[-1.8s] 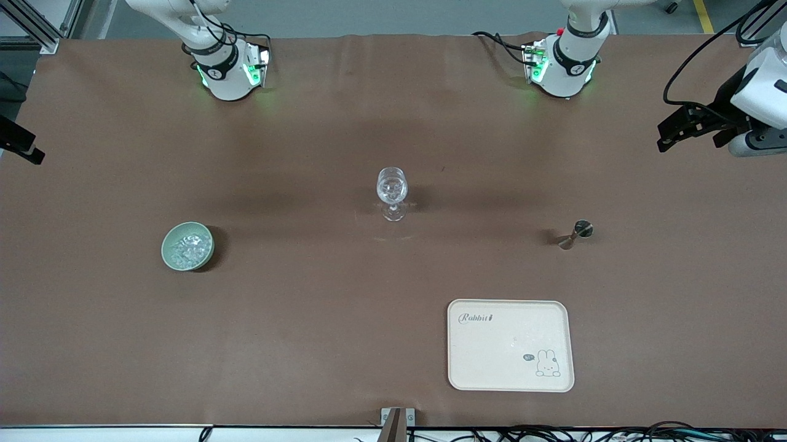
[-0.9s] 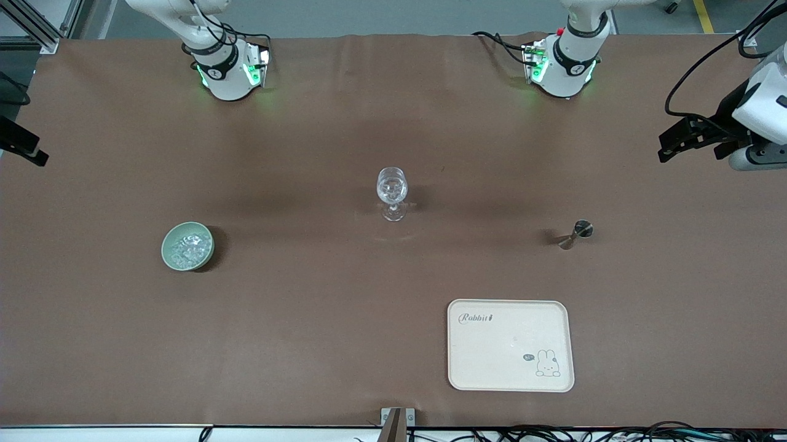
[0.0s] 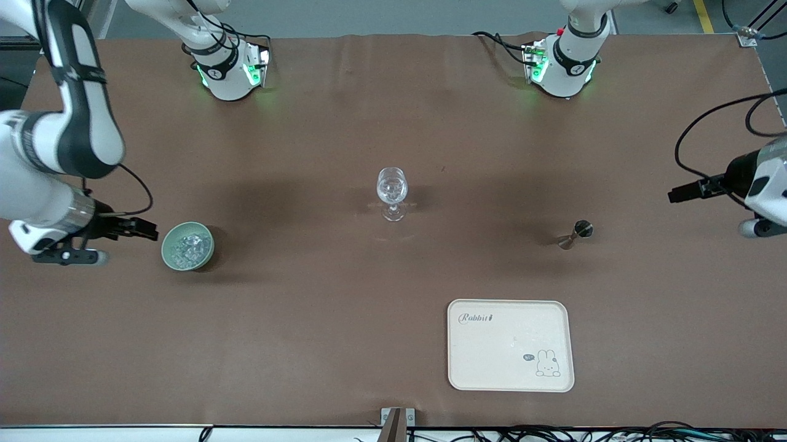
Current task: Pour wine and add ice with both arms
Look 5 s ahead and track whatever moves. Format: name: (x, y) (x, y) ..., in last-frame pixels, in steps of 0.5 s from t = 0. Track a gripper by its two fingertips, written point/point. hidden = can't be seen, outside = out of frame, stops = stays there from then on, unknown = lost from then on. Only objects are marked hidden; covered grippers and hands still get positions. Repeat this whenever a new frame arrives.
clear ice cube: (194, 243) (194, 243) (194, 243) (194, 243) (194, 243) (194, 243) (194, 243) (194, 243) (194, 243) (182, 243) (127, 231)
robot's left gripper: (670, 198)/(712, 189) (635, 229)/(661, 205) (619, 244)/(633, 215) (601, 257)/(609, 226) (586, 256)/(592, 231) (578, 254)/(585, 230) (574, 251)/(580, 229) (570, 248)/(576, 229) (568, 246)/(572, 231) (566, 241)/(569, 234) (558, 243)/(560, 236)
robot's right gripper: (117, 236)/(154, 237) (163, 243)/(194, 243) (175, 243)/(196, 242) (178, 242)/(195, 242) (178, 242)/(195, 242) (178, 242)/(195, 242) (182, 242)/(196, 242) (184, 241)/(196, 241) (185, 241)/(195, 241) (180, 242)/(189, 242) (116, 239)/(127, 239)

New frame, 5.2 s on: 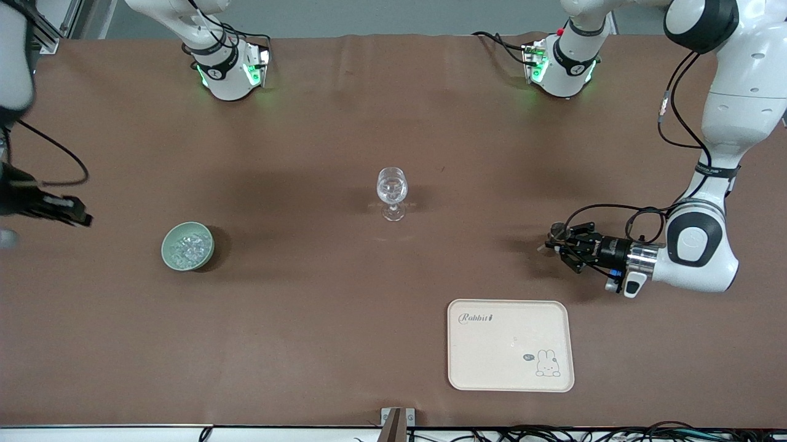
metal jigger: (552, 237) (519, 221) (470, 193) (437, 175) (420, 169) (412, 168) (404, 166) stops
clear ice cube: (90, 222) (28, 163) (32, 166) stops
robot's left gripper: (545, 243)/(547, 236) (513, 228)/(516, 221) (461, 198)/(466, 191) (437, 182)/(442, 175) (426, 177)/(429, 169) (416, 168)/(419, 160) (416, 170)/(418, 161) (414, 170)/(415, 162) (412, 168)/(413, 160) stops
robot's right gripper: (76, 220)/(87, 220) (14, 162)/(28, 162) (18, 164)/(32, 165) stops

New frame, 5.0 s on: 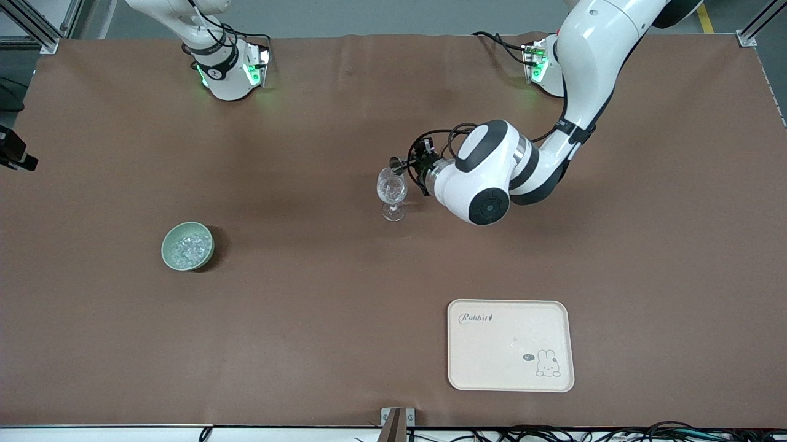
metal jigger: (398, 166) (398, 163) (422, 185) (498, 242) (517, 274) (525, 301) (532, 328) (525, 334) stops
clear ice cube: (36, 166) (35, 166) (39, 166) (148, 162) (231, 167) (307, 174) (384, 181) (395, 180) stops
robot's left gripper: (413, 162)/(412, 154) (412, 163)/(412, 154) (429, 190)/(432, 182) (502, 250)/(505, 241) (532, 300)/(532, 291) (537, 327)/(535, 318) (533, 341)/(529, 333) (523, 343)/(519, 335) (519, 343)/(515, 335) (520, 346)/(513, 331) (553, 363)/(536, 326)
robot's right gripper: (21, 165)/(34, 166) (20, 165)/(34, 166) (25, 165)/(38, 166) (128, 161)/(141, 162) (284, 160)/(296, 163) (365, 165)/(375, 169) (386, 169)/(396, 173) stops

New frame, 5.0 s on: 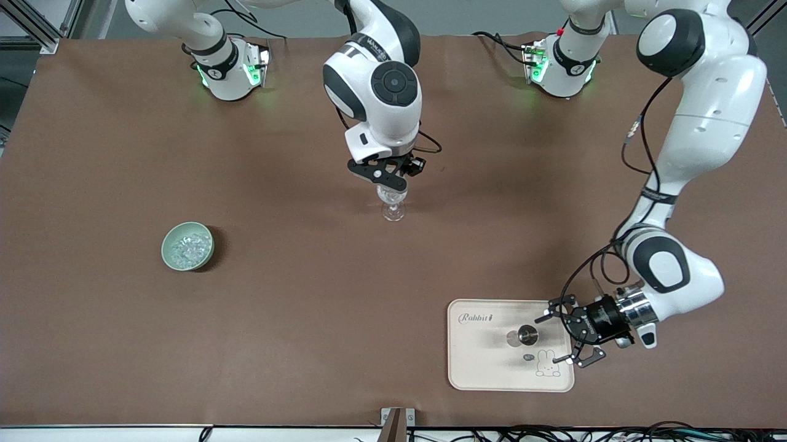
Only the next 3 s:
robot's left gripper: (554, 362)/(536, 325) (587, 323)/(586, 285) (629, 286)/(657, 262) (679, 238)/(729, 227) (679, 179)/(732, 173) (652, 135)/(704, 131) (653, 133)/(706, 132)
robot's right gripper: (386, 167)/(401, 173) (373, 166)/(407, 180) (295, 161)/(337, 175) (146, 165)/(195, 180) outside/(56, 178) outside/(36, 172) outside/(45, 173)

